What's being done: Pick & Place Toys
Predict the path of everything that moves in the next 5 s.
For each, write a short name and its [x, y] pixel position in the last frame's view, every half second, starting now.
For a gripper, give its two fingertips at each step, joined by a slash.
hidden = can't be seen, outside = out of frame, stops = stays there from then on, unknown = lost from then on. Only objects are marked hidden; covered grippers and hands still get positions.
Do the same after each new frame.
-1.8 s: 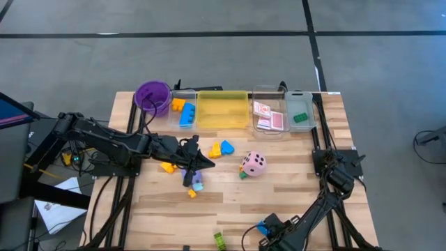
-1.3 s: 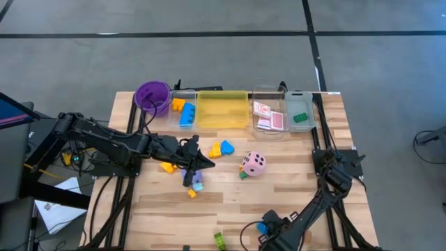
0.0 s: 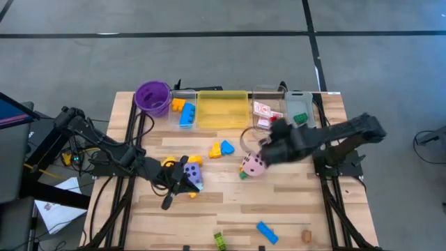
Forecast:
red block: [275, 121] [298, 103] [293, 112] stops
robot's left gripper: [200, 190]/[200, 190] [201, 185]/[201, 185] [209, 162]/[209, 162] [221, 169]/[220, 173] [238, 186]/[235, 202] [230, 166]/[228, 185] [211, 166]/[209, 183] stops
robot's right gripper: [275, 129]/[281, 126] [293, 110]/[300, 109] [286, 114]/[301, 109] [270, 143]/[281, 134] [266, 162]/[276, 152] [252, 213]/[259, 199] [256, 238]/[265, 224] [259, 235]/[270, 222] [260, 237]/[270, 225] [259, 240]/[269, 228] [263, 234]/[267, 229]

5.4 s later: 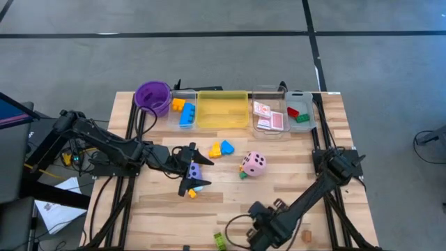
long blue brick: hidden hidden [296, 130] [310, 108] [303, 110] [296, 117] stops
robot's left gripper: [214, 164]/[212, 182] [214, 165]/[212, 182] [214, 165]/[212, 183] [212, 165]/[208, 181] [209, 170]/[205, 186] [209, 171]/[204, 186] [208, 175]/[204, 190] [216, 180]/[212, 195] [213, 174]/[207, 190] [211, 166]/[205, 185] [213, 159]/[208, 177]
robot's right gripper: [261, 220]/[265, 216] [267, 175]/[272, 170] [292, 128]/[298, 125] [310, 107]/[316, 106] [305, 107]/[311, 107] [294, 107]/[305, 106] [284, 136]/[293, 131] [280, 175]/[289, 169] [285, 223]/[296, 216] [298, 237]/[311, 234] [302, 235]/[316, 231]

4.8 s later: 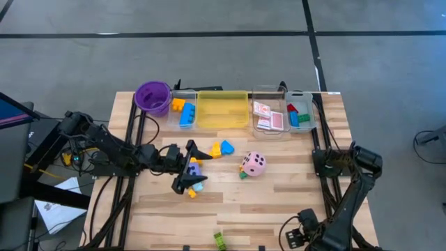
brown block: hidden hidden hidden hidden hidden hidden hidden [291, 190] [287, 147] hidden hidden
robot's left gripper: [213, 159]/[208, 177] [213, 160]/[208, 178] [214, 160]/[208, 178] [214, 160]/[208, 178] [214, 160]/[208, 178] [214, 160]/[208, 178] [214, 160]/[208, 178] [214, 160]/[209, 178] [215, 164]/[211, 181] [216, 160]/[212, 178] [217, 152]/[216, 169]
robot's right gripper: [300, 235]/[313, 231] [304, 236]/[317, 233] [300, 237]/[313, 234] [297, 237]/[310, 234] [297, 239]/[310, 235] [298, 243]/[307, 240] [298, 239]/[305, 237] [293, 201]/[300, 199] [282, 147]/[289, 145] [301, 114]/[309, 113] [284, 118]/[296, 113]

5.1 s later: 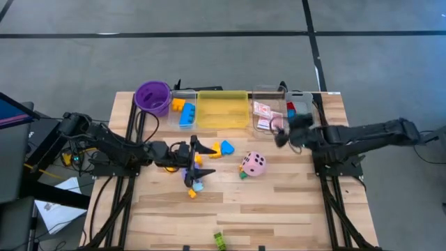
small green block: [243, 175] [243, 175] [243, 175] [243, 175] [242, 174] [231, 172] [217, 169] [214, 171] stops
small yellow block: [242, 168] [242, 168] [242, 168] [242, 168] [242, 167] [240, 161] [239, 151] stops
pink plush die: [254, 164] [257, 157] [260, 149] [262, 145] stops
robot's left gripper: [217, 153]/[216, 170] [208, 155]/[212, 172] [205, 152]/[211, 167] [206, 155]/[211, 170] [206, 152]/[212, 167] [206, 153]/[212, 167] [208, 156]/[213, 170] stops
robot's right gripper: [275, 125]/[285, 118] [255, 168]/[262, 157] [245, 168]/[253, 158] [240, 185]/[243, 172] [242, 186]/[244, 174] [239, 197]/[239, 184] [231, 181]/[234, 169] [218, 178]/[221, 167] [210, 178]/[214, 167] [207, 178]/[211, 167] [210, 174]/[213, 168]

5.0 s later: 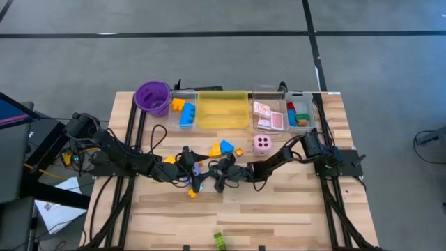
small green block: [213, 173] [217, 177] hidden hidden hidden hidden [299, 104] stops
robot's left gripper: [210, 158]/[215, 171] [208, 152]/[213, 166] [194, 144]/[198, 159] [194, 135]/[200, 149] [194, 133]/[200, 147] [194, 134]/[200, 147] [195, 137]/[201, 150] [200, 140]/[206, 152] [206, 143]/[211, 157] stops
robot's right gripper: [210, 174]/[213, 168] [213, 181]/[214, 176] [232, 162]/[235, 156] [273, 132]/[279, 128] [293, 112]/[299, 110] [297, 107]/[306, 105] [283, 117]/[294, 111] [259, 144]/[269, 135] [241, 168]/[249, 158] [234, 164]/[242, 155] [231, 160]/[240, 153]

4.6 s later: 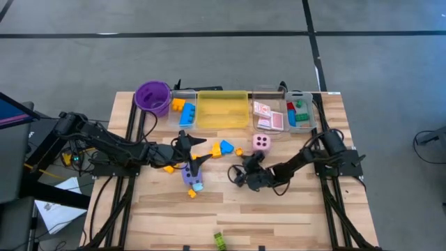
robot's left gripper: [207, 140]/[213, 154] [207, 140]/[213, 154] [207, 140]/[213, 154] [207, 140]/[213, 154] [207, 140]/[213, 154] [207, 140]/[213, 154] [207, 140]/[213, 154] [207, 138]/[212, 153] [202, 125]/[209, 140] stops
robot's right gripper: [232, 163]/[240, 155] [232, 160]/[241, 153] [235, 160]/[244, 153] [238, 156]/[247, 151] [238, 151]/[248, 145] [236, 145]/[246, 140] [232, 157]/[242, 152] [216, 168]/[222, 158] [237, 145]/[241, 134] [247, 139]/[250, 137] [259, 140]/[259, 140]

